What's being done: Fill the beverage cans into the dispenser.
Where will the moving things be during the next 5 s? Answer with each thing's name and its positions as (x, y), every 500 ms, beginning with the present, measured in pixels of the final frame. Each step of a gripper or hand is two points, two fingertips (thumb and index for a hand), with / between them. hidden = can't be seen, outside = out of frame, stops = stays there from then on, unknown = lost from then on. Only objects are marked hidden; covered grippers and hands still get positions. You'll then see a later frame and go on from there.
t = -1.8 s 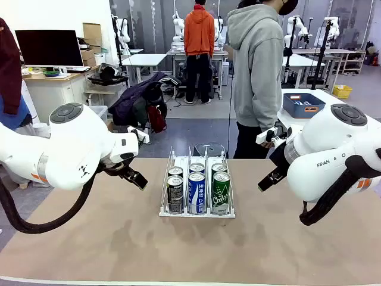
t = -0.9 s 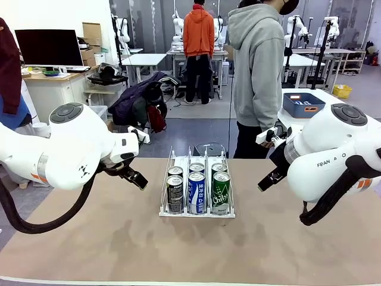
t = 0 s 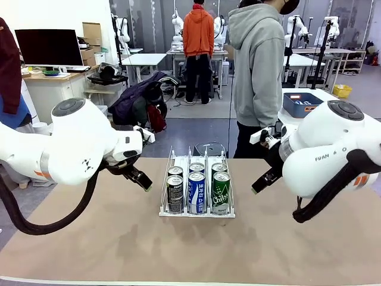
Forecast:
robot's left gripper: (147, 188)/(129, 176) (146, 174)/(134, 163) (132, 151)/(123, 144) (132, 153)/(123, 146) (110, 130)/(106, 124) (102, 100)/(97, 92) (100, 82)/(93, 71) (102, 86)/(95, 76) (102, 86)/(95, 76) (102, 74)/(95, 64) (103, 73)/(96, 63)
robot's right gripper: (273, 179)/(255, 191) (270, 170)/(254, 178) (283, 155)/(272, 158) (285, 155)/(273, 159) (301, 126)/(292, 127) (317, 82)/(310, 85) (324, 67)/(315, 73) (324, 67)/(315, 73) (324, 67)/(315, 73) (328, 57)/(319, 63) (329, 56)/(320, 62)

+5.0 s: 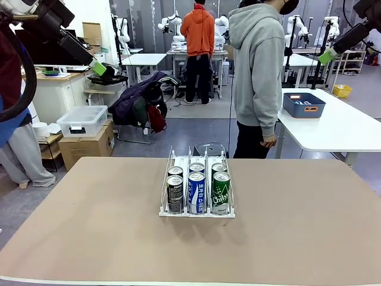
green soda can: hidden hidden hidden hidden hidden hidden hidden hidden (240, 110) (195, 110) (182, 110)
blue plastic bin: (304, 105) (304, 105) (304, 105) (304, 105) (304, 105) (303, 103) (297, 94) (276, 103) (249, 111) (203, 112) (186, 112)
blue beverage can: (302, 105) (302, 105) (302, 105) hidden hidden hidden (301, 94) hidden hidden hidden hidden
hand on the left: outside outside outside outside outside outside (295, 83)/(292, 85) (260, 97)/(257, 102) (222, 107)/(218, 115) (172, 101)/(168, 110) (155, 101)/(149, 108)
hand on the right: (276, 144)/(268, 147) (276, 144)/(269, 147) (276, 144)/(269, 147) (285, 135)/(278, 139) (299, 120)/(293, 127) (309, 105)/(304, 114) (299, 95)/(293, 103) (288, 98)/(289, 103) (271, 101)/(277, 104) (234, 102)/(240, 110) (220, 101)/(224, 111)

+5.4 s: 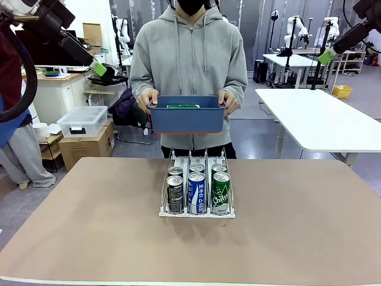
green soda can: (183, 111) hidden (205, 102) (214, 82) (235, 50) (257, 47) (273, 76) (275, 77) (280, 76) (283, 76) (284, 76)
blue plastic bin: (188, 114) (193, 112) (200, 111) (203, 109) (199, 107) (190, 108) (179, 112) (181, 112) (188, 113) (192, 113) (193, 113)
blue beverage can: hidden hidden hidden hidden hidden hidden (177, 108) (180, 109) (186, 109) (189, 109) (190, 109)
hand on the left: (155, 104)/(149, 112) (160, 103)/(156, 112) (168, 102)/(164, 110) (172, 100)/(167, 108) (169, 98)/(163, 106) (160, 99)/(154, 106) (150, 101)/(143, 107) (152, 102)/(145, 107) (159, 101)/(152, 108) (162, 102)/(155, 109) (163, 102)/(157, 109)
hand on the right: (221, 103)/(226, 113) (202, 98)/(205, 108) (198, 94)/(200, 105) (216, 74)/(213, 87) (240, 49)/(229, 56) (257, 47)/(255, 54) (260, 70)/(281, 87) (263, 71)/(282, 89) (268, 70)/(281, 88) (270, 70)/(281, 87) (272, 71)/(282, 87)
robot's right gripper: (329, 56)/(321, 61) (329, 56)/(321, 61) (329, 56)/(321, 61) (329, 56)/(321, 61) (329, 56)/(321, 61) (329, 56)/(321, 61) (329, 56)/(321, 61) (329, 56)/(321, 61) (329, 56)/(321, 61) (329, 56)/(320, 61) (319, 61)/(311, 67)

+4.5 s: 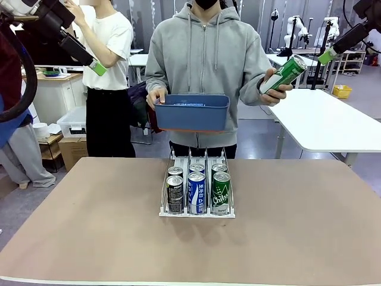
hand on the right: (270, 70)/(281, 87) (272, 71)/(282, 87) (273, 71)/(282, 88) (274, 71)/(283, 88) (274, 71)/(283, 88) (274, 71)/(282, 88) (274, 71)/(282, 89) (274, 73)/(282, 91) (274, 73)/(282, 91) (274, 73)/(282, 91) (274, 69)/(292, 95)
robot's right gripper: (329, 56)/(320, 61) (319, 61)/(311, 67) (306, 66)/(298, 71) (295, 70)/(288, 74) (292, 72)/(284, 76) (292, 72)/(284, 76) (286, 78)/(285, 79) (286, 80)/(285, 80) stops

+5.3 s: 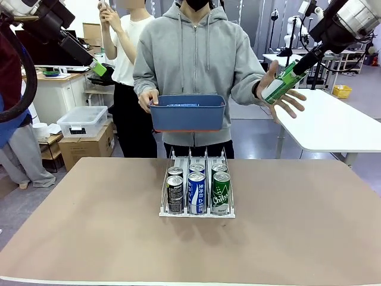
green soda can: (283, 82) (283, 82) (283, 82) (283, 84) (288, 105) (278, 136) (266, 159) (263, 167) (264, 166) (257, 175) (243, 188)
blue plastic bin: (188, 113) (190, 113) (196, 110) (207, 109) stops
blue beverage can: (183, 109) (185, 109) (191, 107) (201, 105) stops
hand on the left: (155, 104)/(150, 111) (157, 104)/(152, 112) (164, 102)/(160, 110) (175, 98)/(171, 107) (176, 98)/(172, 107) (175, 98)/(171, 109) (177, 99)/(173, 110) stops
hand on the right: (276, 61)/(306, 99) (286, 63)/(310, 101) (230, 92)/(235, 113) (240, 94)/(243, 116) (240, 94)/(244, 116) (239, 94)/(242, 117) (240, 96)/(245, 118) stops
robot's right gripper: (289, 79)/(284, 82) (289, 79)/(284, 82) (289, 79)/(284, 82) (287, 81)/(283, 83) (292, 98)/(284, 101) (282, 130)/(275, 135) (271, 152)/(264, 160) (268, 161)/(261, 170) (268, 160)/(261, 169) (262, 169)/(254, 178) (248, 182)/(239, 191)

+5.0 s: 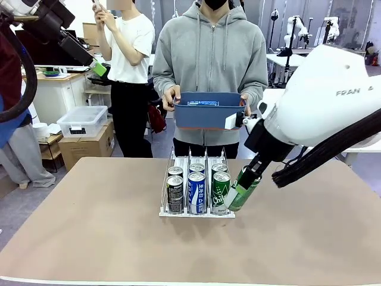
green soda can: (243, 188) (235, 192) (236, 187) (233, 185) (228, 185) (223, 185) (222, 187) (223, 187) (223, 187) (223, 190) (223, 193)
green soda can: (221, 194) (221, 194) (218, 192) (216, 191) (215, 190) (215, 189) (215, 187) (215, 184) stops
green soda can: (219, 183) (219, 183) (219, 182) (219, 181) (218, 180) (218, 180) (218, 178) (217, 175) stops
robot's right gripper: (248, 182)/(239, 191) (240, 186)/(231, 196) (239, 181)/(230, 191) (240, 176)/(231, 185) (236, 175)/(227, 184) (225, 174)/(216, 184) (226, 179)/(218, 188) (227, 177)/(218, 186) (227, 178)/(218, 187) (226, 181)/(218, 190) (226, 185)/(218, 195)

